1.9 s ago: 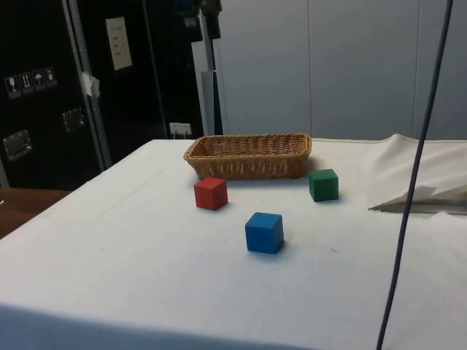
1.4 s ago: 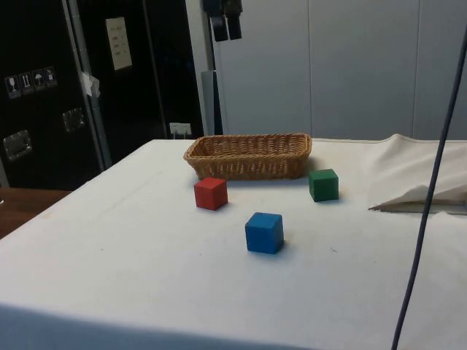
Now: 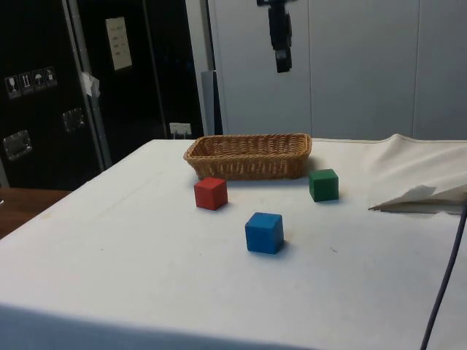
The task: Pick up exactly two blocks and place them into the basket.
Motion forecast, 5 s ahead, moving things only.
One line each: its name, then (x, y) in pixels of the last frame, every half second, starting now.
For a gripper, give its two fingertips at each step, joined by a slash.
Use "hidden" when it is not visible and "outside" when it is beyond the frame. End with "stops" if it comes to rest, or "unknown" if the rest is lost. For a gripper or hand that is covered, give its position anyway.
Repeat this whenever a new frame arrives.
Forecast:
green cube: (323, 185) (323, 185) (323, 185) (323, 185) (323, 185) (323, 185) (323, 185) (323, 185) (324, 186) (319, 178) (308, 161)
robot gripper: (283, 71)/(286, 67) (302, 94)/(302, 89) (311, 115)/(309, 108) (316, 136)/(315, 127) (321, 155)/(319, 144) (325, 172)/(322, 160) (327, 186)/(323, 173) (328, 192)/(322, 179) (325, 192)/(323, 184) (320, 183)/(319, 176) (307, 164)/(308, 158)

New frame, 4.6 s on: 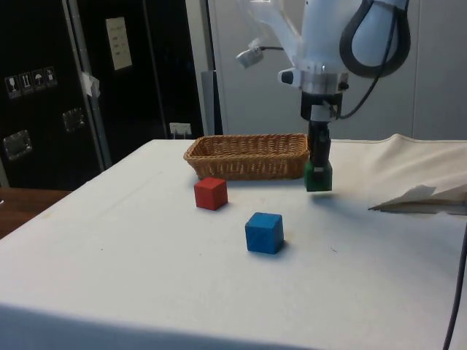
green cube: (318, 176) (306, 157) (287, 139) (269, 121) (261, 115) (269, 125) (277, 136) (279, 144) (275, 155) stops
robot gripper: (318, 181)/(317, 174) (304, 160)/(306, 155) (285, 142)/(287, 137) (267, 125)/(268, 120) (259, 118)/(260, 114) (267, 129)/(269, 125) (275, 139)/(277, 135) (278, 149)/(279, 144) (279, 149)/(279, 141) (271, 133)/(273, 127) (255, 121)/(258, 115)

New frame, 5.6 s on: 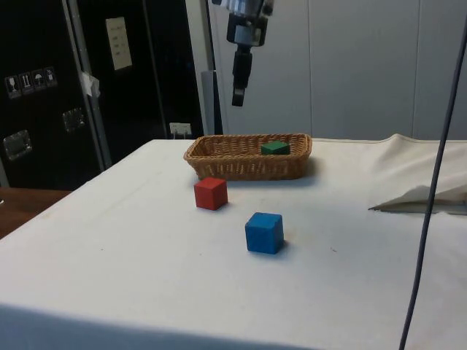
red cube: (211, 193) (211, 193) (211, 193) (211, 193) (211, 193) (211, 193) (211, 193) (209, 194) (207, 195) (202, 177) (192, 152)
robot gripper: (237, 105)/(240, 100) (221, 111)/(225, 105) (202, 133)/(207, 125) (200, 154)/(206, 144) (206, 174)/(214, 162) (198, 187)/(211, 174) (199, 199)/(211, 186) (202, 204)/(211, 194) (202, 204)/(210, 196) (197, 187)/(205, 179) (186, 160)/(195, 154)

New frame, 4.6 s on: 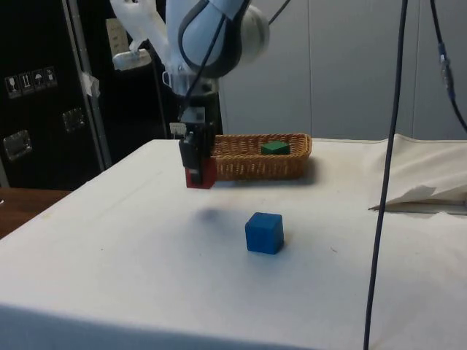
red cube: (201, 173) (190, 146) (185, 127) (185, 122) (191, 118) (204, 122) (216, 139) (221, 152) stops
robot gripper: (196, 182)/(204, 175) (184, 155)/(193, 149) (180, 134)/(189, 130) (180, 129)/(190, 125) (187, 126)/(196, 122) (200, 131)/(209, 126) (212, 147)/(220, 141) (215, 154)/(224, 147) (212, 150)/(226, 142) (209, 135)/(224, 128) (201, 123)/(218, 117)

